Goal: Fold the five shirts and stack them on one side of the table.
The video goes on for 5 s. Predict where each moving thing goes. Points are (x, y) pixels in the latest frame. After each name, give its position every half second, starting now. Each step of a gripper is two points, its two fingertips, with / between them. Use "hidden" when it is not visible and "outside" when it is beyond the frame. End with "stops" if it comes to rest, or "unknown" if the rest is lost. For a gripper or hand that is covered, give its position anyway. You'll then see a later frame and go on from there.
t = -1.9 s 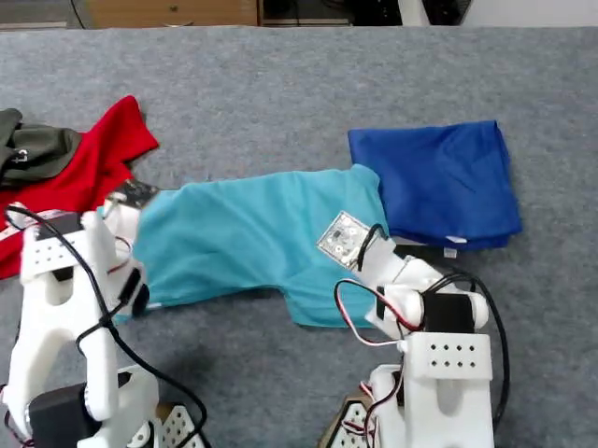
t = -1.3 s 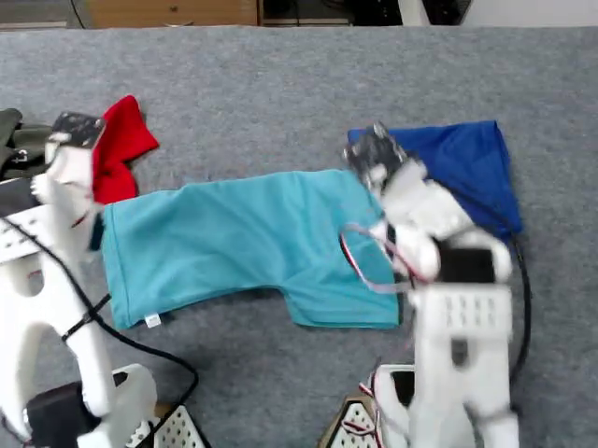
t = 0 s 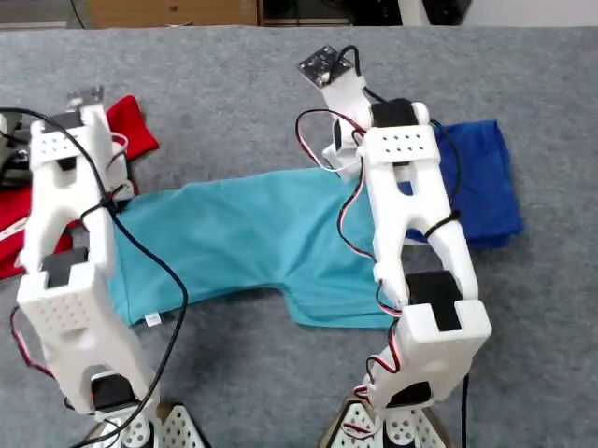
teal shirt: (262, 243) (259, 243) (257, 242) (257, 242) (257, 242) (256, 241) (253, 239) (249, 237) (248, 236) (252, 240) (255, 243)
left gripper: (128, 210)/(118, 214) (119, 215)/(111, 219) (112, 199)/(100, 207) (109, 208)/(93, 220) (112, 241)/(95, 255) stops
right gripper: (342, 181)/(355, 175) (360, 185)/(371, 179) (351, 214)/(363, 207) (332, 284)/(342, 272) (323, 333)/(327, 316) (319, 334)/(324, 313) (316, 293)/(321, 278) (313, 253)/(318, 243) (310, 216)/(315, 210) (307, 189)/(312, 183) (305, 188)/(310, 179)

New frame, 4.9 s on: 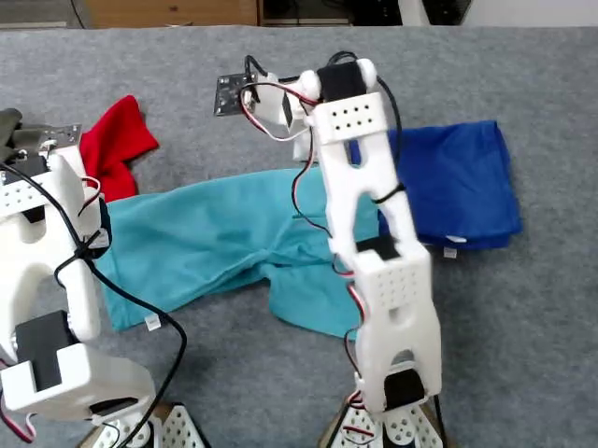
teal shirt: (255, 243) (255, 243) (255, 243) (255, 243) (254, 243) (247, 240) (239, 236) (233, 232) stops
right gripper: (304, 168)/(309, 161) (309, 268)/(314, 254) (311, 339)/(314, 314) (309, 340)/(312, 322) (309, 330)/(311, 321) (302, 291)/(305, 284) (294, 246)/(298, 239) (285, 207)/(291, 200) (299, 206)/(305, 195) (312, 245)/(318, 233) (313, 210)/(317, 200)

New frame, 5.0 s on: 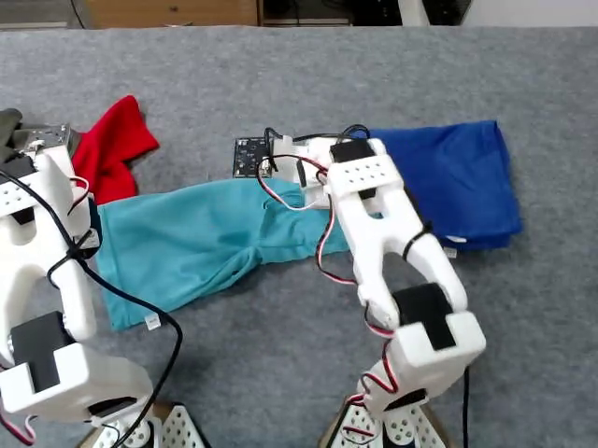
teal shirt: (233, 232) (233, 232) (233, 232) (233, 232) (233, 232) (233, 232) (233, 232) (232, 232) (231, 231) (243, 228) (274, 223)
left gripper: (103, 244)/(87, 258) (103, 244)/(87, 258) (103, 244)/(87, 258) (82, 259)/(67, 272) (93, 270)/(65, 276) (107, 266)/(74, 277) (121, 262)/(83, 278) (119, 249)/(88, 263) (108, 231)/(93, 239) (149, 214)/(143, 217) (268, 200)/(262, 201)
right gripper: (313, 210)/(317, 200) (309, 187)/(314, 177) (291, 214)/(296, 203) (264, 234)/(269, 226) (274, 198)/(280, 189) (304, 215)/(311, 206) (335, 233)/(343, 224) (349, 240)/(358, 232) (353, 241)/(363, 232) (388, 240)/(397, 232) (466, 239)/(477, 230)

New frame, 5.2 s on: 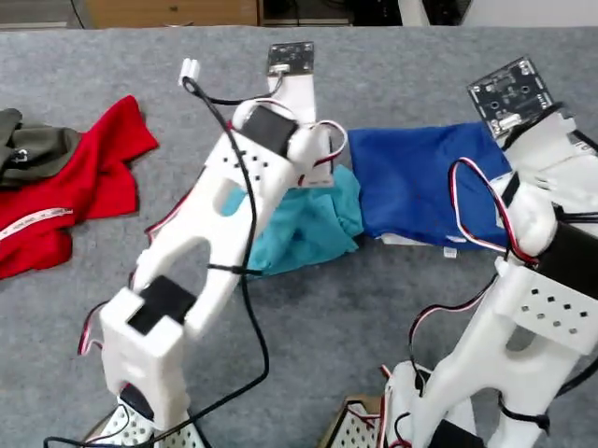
teal shirt: (286, 221) (288, 220) (288, 222) (288, 222) (288, 222) (291, 224) (291, 224) (293, 224) (298, 225) stops
left gripper: (316, 194)/(309, 194) (328, 177)/(315, 178) (326, 158)/(297, 161) (170, 168)/(152, 185) (141, 208)/(125, 214) (154, 219)/(138, 224) (171, 238)/(156, 242) (172, 252)/(157, 255) (173, 256)/(159, 259) (198, 238)/(183, 242) (261, 223)/(247, 224)
right gripper: (498, 238)/(508, 230) (490, 235)/(500, 226) (469, 226)/(480, 217) (292, 217)/(302, 211) (288, 224)/(297, 218) (334, 243)/(343, 237) (297, 212)/(306, 206) (314, 222)/(324, 217) (355, 241)/(365, 236) (374, 249)/(384, 243) (357, 261)/(366, 256)

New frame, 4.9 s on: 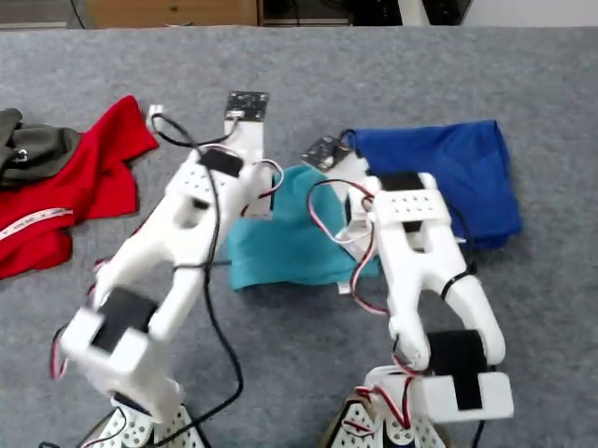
teal shirt: (300, 225) (300, 225) (300, 225) (300, 225) (300, 225) (300, 225) (300, 225) (299, 225) (299, 225) (296, 224) (269, 225)
left gripper: (263, 221)/(249, 222) (252, 232)/(237, 233) (241, 244)/(225, 245) (230, 255)/(213, 256) (238, 252)/(221, 255) (246, 249)/(230, 254) (251, 247)/(235, 254) (202, 240)/(187, 245) (207, 204)/(178, 216) (260, 234)/(227, 242) (228, 235)/(220, 238)
right gripper: (354, 259)/(363, 253) (368, 272)/(377, 266) (382, 285)/(391, 279) (395, 298)/(406, 292) (394, 299)/(404, 293) stops

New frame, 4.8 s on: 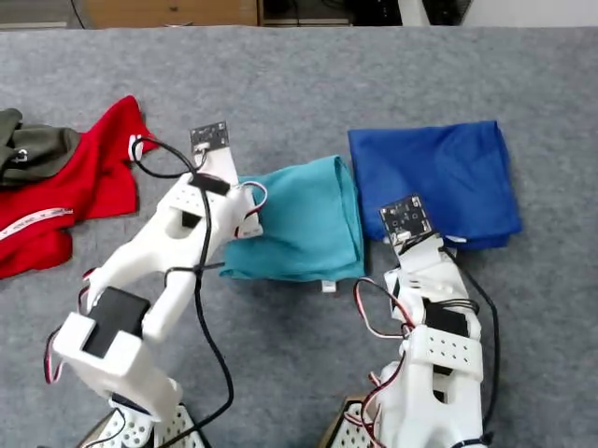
teal shirt: (291, 222) (237, 228) (216, 232) stops
left gripper: (251, 236)/(243, 239) (194, 233)/(186, 236) (178, 207)/(150, 216) (181, 187)/(146, 197) (176, 193)/(162, 199) (166, 177)/(155, 184) (155, 153)/(141, 162) (147, 157)/(133, 165) (144, 167)/(130, 172) (161, 179)/(146, 184) (171, 186)/(156, 190)
right gripper: (394, 300)/(405, 295) (384, 295)/(395, 290) (342, 282)/(340, 255) (282, 245)/(274, 206) (261, 199)/(265, 181) (277, 182)/(286, 176) (284, 190)/(294, 184) (287, 230)/(297, 222) (275, 262)/(284, 253) (263, 278)/(272, 270) (256, 288)/(265, 280)

